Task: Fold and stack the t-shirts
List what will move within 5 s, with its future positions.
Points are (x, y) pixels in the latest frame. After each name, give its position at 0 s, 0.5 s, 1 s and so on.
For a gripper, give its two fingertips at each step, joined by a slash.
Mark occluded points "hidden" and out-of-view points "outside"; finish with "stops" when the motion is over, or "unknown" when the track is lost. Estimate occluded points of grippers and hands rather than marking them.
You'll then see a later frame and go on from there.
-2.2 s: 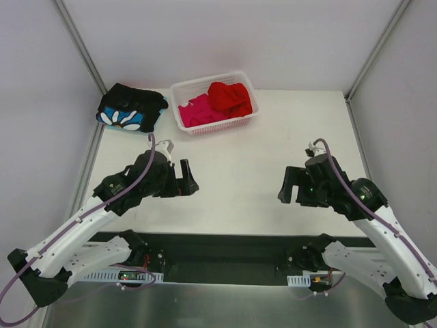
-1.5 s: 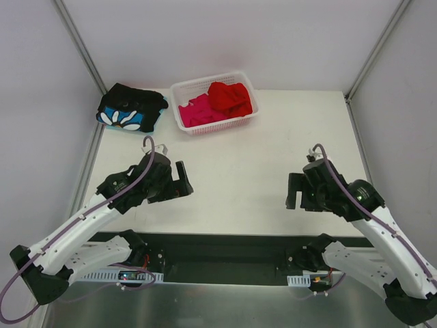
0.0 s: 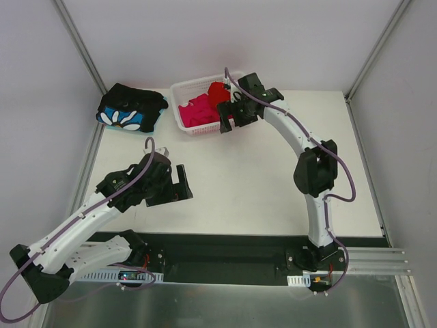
white plastic basket: (214, 102) (214, 102) (214, 104) (244, 111) (270, 114) (279, 116) (279, 116) (279, 116) (281, 116) (289, 114) (298, 113)
red t-shirt: (230, 99) (230, 99) (231, 100) (260, 107) (286, 113) (294, 115) (294, 115) (294, 115) (296, 114) (304, 111) (311, 108)
pink t-shirt: (204, 110) (204, 110) (205, 111) (235, 117) (261, 122) (268, 123) (268, 123) (268, 123) (271, 123) (279, 123) (287, 121)
robot's right gripper: (222, 132)/(240, 125) (215, 112)/(232, 105) (222, 114)/(237, 114) (257, 115)/(274, 119) (298, 118)/(319, 124) (278, 90)/(301, 96) (228, 145)/(247, 146) (213, 158)/(231, 158) (210, 138)/(229, 139) (226, 138)/(245, 139) (260, 137)/(282, 140)

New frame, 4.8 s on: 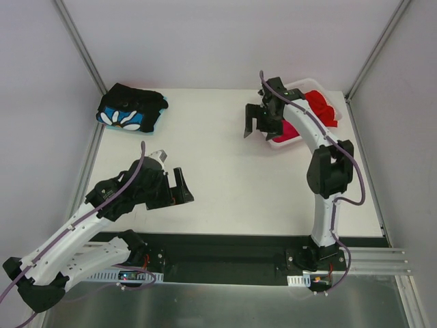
white plastic basket: (297, 113) (299, 112) (299, 112) (301, 111) (302, 111) (302, 111) (302, 111) (306, 115) (310, 119) (320, 122) (320, 122)
red t-shirt: (311, 109) (311, 106) (311, 106) (312, 105) (313, 105) (313, 105) (313, 105) (313, 107) (314, 110) (322, 110) (323, 110)
pink t-shirt: (287, 122) (287, 120) (287, 120) (288, 120) (289, 119) (290, 119) (290, 119) (296, 124) (303, 130) (315, 133) (315, 133)
robot's right gripper: (246, 137)/(267, 139) (283, 139)/(304, 146) (279, 124)/(301, 131) (279, 140)/(300, 146) (287, 148)/(309, 154) (297, 141)/(319, 149) (298, 132)/(319, 141) (298, 143)/(319, 151) (327, 153)/(348, 159) (350, 150)/(370, 160) (284, 123)/(307, 131)

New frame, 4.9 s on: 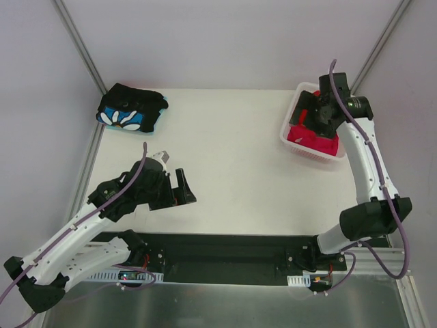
white plastic basket: (320, 122) (320, 122) (320, 121) (333, 118) (341, 116) (344, 116) (345, 115) (345, 115) (343, 113) (339, 108) (339, 108)
red t-shirt: (322, 110) (327, 110) (328, 110) (334, 107) (338, 105) (338, 104) (338, 104) (338, 104) (337, 102) (333, 98) (333, 98)
pink t-shirt: (315, 133) (315, 133) (315, 133) (328, 128) (336, 126) (339, 124) (341, 124) (341, 124) (339, 120) (335, 111) (335, 111)
robot's right gripper: (293, 125)/(317, 134) (247, 134)/(265, 140) (245, 136)/(263, 141) (262, 142)/(282, 146) (281, 141)/(301, 146) (290, 127)/(310, 134) (294, 135)/(315, 143) (312, 151)/(334, 160) (314, 136)/(334, 146) (309, 129)/(328, 140) (319, 98)/(339, 108)

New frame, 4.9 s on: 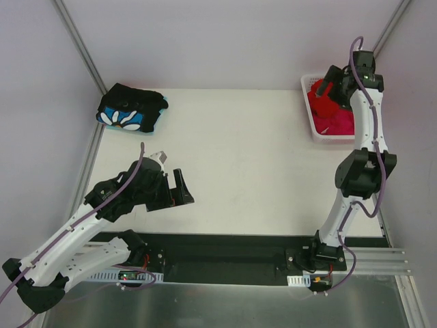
red t-shirt: (333, 98) (333, 98) (333, 98) (333, 98) (337, 86) (324, 76) (309, 66) (300, 71) (304, 112) (269, 120) (260, 140)
robot's left gripper: (170, 204)/(193, 199) (172, 204)/(195, 200) (175, 202)/(198, 198) (176, 201)/(199, 197) (175, 200)/(197, 196) (173, 205)/(194, 200) (173, 205)/(194, 200) (174, 204)/(195, 199) (176, 203)/(197, 198) (177, 203)/(199, 197) (180, 200)/(201, 196)
robot's right gripper: (320, 97)/(341, 107) (318, 100)/(335, 110) (324, 96)/(337, 105) (326, 105)/(327, 105) (345, 68)/(345, 68) outside outside (327, 33)/(327, 33) (309, 59)/(309, 59) (292, 70)/(293, 79) (284, 111)/(296, 117)

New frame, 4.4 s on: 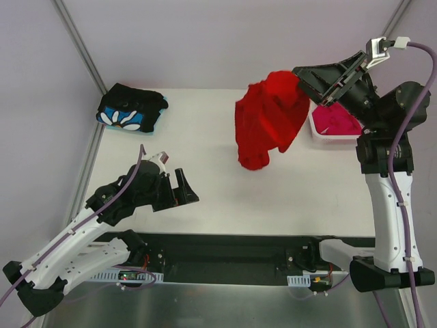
red t-shirt: (270, 118) (261, 137) (252, 157) (244, 174) stops
robot's left gripper: (177, 203)/(198, 198) (180, 200)/(201, 195) (183, 198)/(206, 196) (176, 186)/(201, 183) (140, 181)/(163, 171) (127, 186)/(148, 171) (133, 186)/(153, 172) (134, 188)/(154, 173) stops
robot's right gripper: (294, 68)/(294, 76) (286, 98)/(296, 105) (282, 180)/(299, 186) (276, 197)/(292, 198) (250, 217)/(266, 206) (229, 220)/(241, 206) (226, 219)/(234, 206) (223, 221)/(230, 209) (225, 214)/(230, 203) (224, 210)/(227, 204) (222, 209)/(225, 203)

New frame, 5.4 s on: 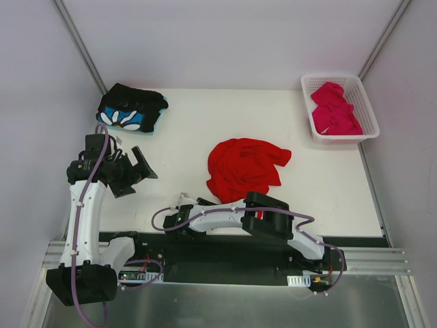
red t-shirt: (244, 174) (244, 174) (245, 172) (251, 163) (259, 156) (256, 166) (255, 172) (259, 159) (262, 143) (261, 118) (263, 127)
robot's left gripper: (135, 189)/(156, 175) (136, 189)/(157, 176) (138, 191)/(159, 177) (142, 192)/(161, 178) (144, 193)/(163, 179) (147, 195)/(165, 181) (154, 190)/(171, 177) (156, 190)/(174, 177) (159, 190)/(176, 177) (176, 191)/(197, 182) (213, 167)/(233, 160)
robot's right gripper: (223, 211)/(225, 206) (227, 207)/(227, 207) (224, 157)/(224, 157) (277, 109)/(277, 109) (256, 79)/(256, 79) (228, 78)/(228, 78) (312, 109)/(312, 109) (299, 63)/(299, 63) (289, 6)/(289, 6) (292, 27)/(292, 27) (286, 45)/(286, 45)

